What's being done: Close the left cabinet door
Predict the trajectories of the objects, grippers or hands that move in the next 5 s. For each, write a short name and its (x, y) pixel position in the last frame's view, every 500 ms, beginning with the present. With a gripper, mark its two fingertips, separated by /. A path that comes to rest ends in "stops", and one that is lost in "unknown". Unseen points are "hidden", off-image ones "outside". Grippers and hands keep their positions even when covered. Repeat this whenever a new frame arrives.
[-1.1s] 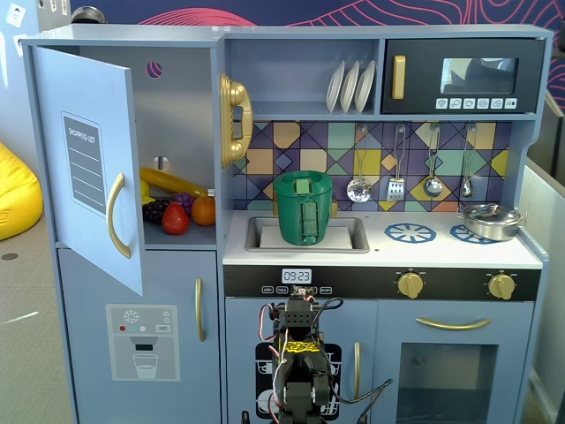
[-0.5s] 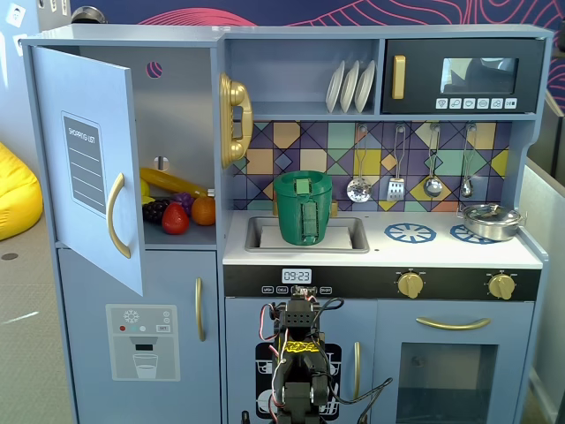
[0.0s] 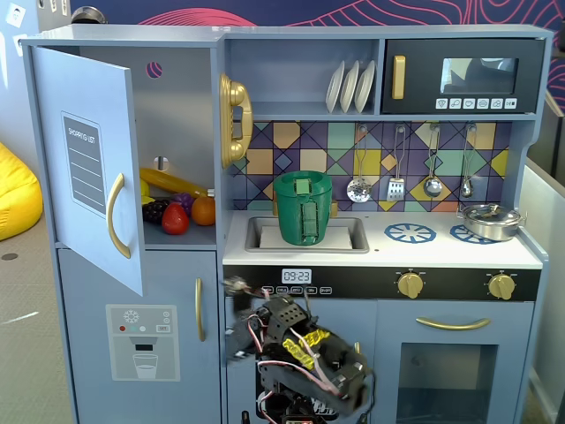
blue cabinet door with shopping list: (91, 162) (91, 162) (91, 162) (94, 161) (108, 155) (122, 150) (128, 145) stops
gripper: (238, 368)/(237, 368) (122, 342)/(122, 342) (70, 317)/(70, 318) (62, 294)/(62, 295) (88, 272)/(88, 273) (135, 232)/(135, 232) (160, 216)/(160, 217) (169, 214)/(168, 215) (206, 263)/(205, 264) (297, 337)/(297, 337) (311, 387)/(310, 387)

